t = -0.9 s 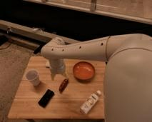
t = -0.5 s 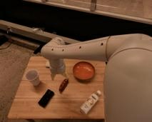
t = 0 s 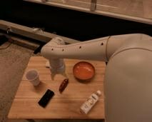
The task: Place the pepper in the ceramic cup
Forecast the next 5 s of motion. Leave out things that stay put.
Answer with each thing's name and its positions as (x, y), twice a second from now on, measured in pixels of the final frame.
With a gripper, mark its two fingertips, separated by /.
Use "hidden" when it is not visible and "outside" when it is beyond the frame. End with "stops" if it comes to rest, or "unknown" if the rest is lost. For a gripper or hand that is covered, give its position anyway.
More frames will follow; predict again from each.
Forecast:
dark red pepper: (64, 86) (64, 86) (64, 86) (64, 86) (64, 86) (64, 86) (64, 86) (64, 86) (64, 86) (64, 85) (60, 79)
robot's right gripper: (54, 81)/(68, 79) (54, 81)/(68, 79) (54, 82)/(68, 80) (54, 82)/(68, 80) (54, 82)/(67, 80) (57, 82)/(70, 82) (59, 83)/(71, 83) (59, 84)/(71, 83) (62, 84)/(68, 84) (64, 83)/(65, 83) (60, 78)/(61, 78)

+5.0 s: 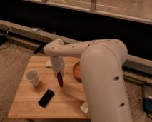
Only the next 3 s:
dark red pepper: (60, 79) (47, 76) (37, 74) (32, 71) (30, 70) (29, 71) (29, 72)
robot's right gripper: (60, 78)/(61, 78) (46, 75)/(47, 75) (36, 74)/(37, 73) (29, 72)/(30, 71) (27, 70)/(28, 69) (23, 73)/(32, 67) (20, 75)/(35, 66)

